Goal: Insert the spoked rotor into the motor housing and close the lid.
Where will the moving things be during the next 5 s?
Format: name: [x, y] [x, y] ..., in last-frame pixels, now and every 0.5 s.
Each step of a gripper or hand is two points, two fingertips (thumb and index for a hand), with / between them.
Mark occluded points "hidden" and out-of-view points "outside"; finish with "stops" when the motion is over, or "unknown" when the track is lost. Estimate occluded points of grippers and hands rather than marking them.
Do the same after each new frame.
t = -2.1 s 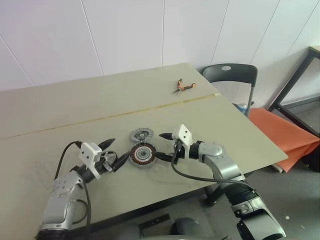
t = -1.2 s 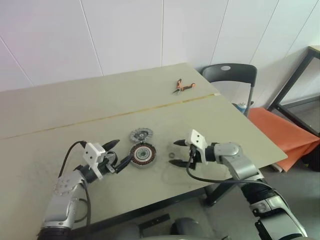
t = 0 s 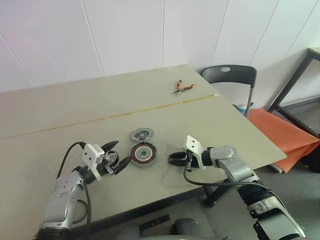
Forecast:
small metal bearing: [171, 157] [156, 140] [142, 150] stops
right gripper: [169, 156]/[168, 161] [156, 137]/[154, 142] [141, 148]/[140, 152] [141, 150]/[140, 155] [140, 149]/[139, 156] [139, 145]/[137, 161] [139, 146]/[138, 152] [143, 145]/[142, 150] [146, 145]/[146, 148] [145, 145]/[144, 148] [140, 147]/[139, 150]
human hand: outside outside outside outside outside outside outside outside outside [279, 112]/[275, 109] [203, 79]/[197, 77]

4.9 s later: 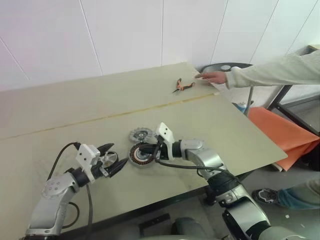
small metal bearing: [142, 152] [142, 152] [143, 152] [143, 152] [141, 152] [139, 153] [135, 153] [129, 155] hidden hidden hidden
motor housing with copper coils: [142, 155] [142, 155] [143, 155] [143, 155] [141, 155] [139, 155] [135, 155] [128, 157] [125, 157] stops
round grey motor lid: [141, 135] [141, 135] [141, 135] [141, 136] [140, 136] [137, 136] [133, 136] [125, 138] stops
spoked rotor: [107, 160] [107, 160] [107, 160] [107, 160] [107, 160] [104, 161] [100, 163] [93, 166] [91, 167] stops
orange-handled pliers: [183, 86] [197, 83] hidden hidden hidden hidden hidden hidden hidden hidden hidden
left gripper: [114, 144]/[128, 158] [114, 143]/[129, 158] [114, 143]/[128, 158] [114, 142]/[129, 156] [115, 141]/[130, 155] [114, 141]/[129, 156] [114, 143]/[127, 158] [113, 144]/[126, 160] [112, 145]/[126, 160] [111, 144]/[125, 160] [104, 143]/[119, 157]
right gripper: [139, 147]/[139, 150] [142, 149]/[141, 152] [142, 150]/[141, 154] [142, 151]/[141, 154] [141, 150]/[140, 153] [138, 150]/[137, 153] [135, 150]/[134, 154] [127, 153]/[126, 156] [124, 154]/[124, 157] [122, 154]/[122, 157] [120, 154]/[119, 157]
human hand: [202, 79]/[195, 77] [206, 79]/[206, 77] outside outside outside outside outside outside outside outside outside

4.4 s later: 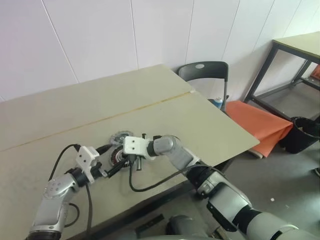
left gripper: [112, 145]/[126, 160] [106, 143]/[120, 158] [99, 142]/[115, 155] [97, 141]/[113, 154] [98, 141]/[113, 154] stops
right gripper: [122, 154]/[122, 157] [121, 154]/[120, 157] [119, 154]/[118, 157] [119, 155]/[118, 158] [119, 155]/[118, 158] [116, 152]/[115, 155] [116, 150]/[115, 153] [121, 150]/[121, 154] [119, 136]/[122, 148] [122, 134]/[122, 153] [122, 136]/[125, 155]

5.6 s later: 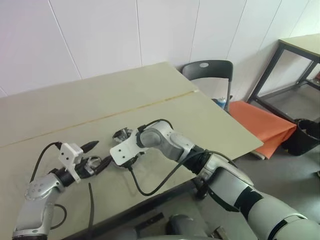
motor housing with copper coils: [125, 157] [125, 157] [125, 157] [125, 157] [125, 157] [122, 161] stops
round grey motor lid: [125, 137] [125, 138] [125, 138] [123, 139] [112, 145] [108, 146] stops
left gripper: [99, 141]/[113, 155] [98, 141]/[113, 155] [98, 142]/[113, 155] [98, 140]/[113, 153] [98, 140]/[113, 153] [101, 140]/[116, 152] [101, 140]/[117, 152] [90, 140]/[106, 154] [89, 141]/[105, 155] [90, 140]/[106, 155] [91, 140]/[107, 155]
right gripper: [114, 138]/[125, 157] [114, 145]/[123, 158] [119, 154]/[122, 158] [120, 154]/[123, 158] [123, 154]/[125, 157] [120, 155]/[122, 158] [119, 155]/[122, 158] [107, 145]/[122, 161] [106, 145]/[122, 161] [105, 145]/[122, 161] [107, 149]/[122, 161]

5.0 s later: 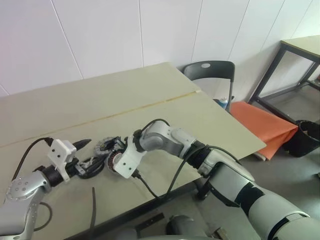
left gripper: [91, 140]/[107, 155] [92, 140]/[107, 155] [92, 140]/[107, 155] [93, 140]/[108, 155] [92, 140]/[107, 155] [90, 141]/[106, 155] [91, 140]/[108, 154] [91, 139]/[109, 152] [91, 141]/[107, 156] [90, 145]/[105, 161] [90, 148]/[103, 166]
right gripper: [107, 149]/[122, 161] [102, 145]/[121, 162] [106, 145]/[122, 162] [107, 149]/[122, 161] [112, 153]/[121, 161] [118, 158]/[121, 161] [117, 155]/[120, 159] [116, 152]/[119, 156] [115, 153]/[118, 156] [114, 154]/[117, 157] [113, 155]/[115, 157]

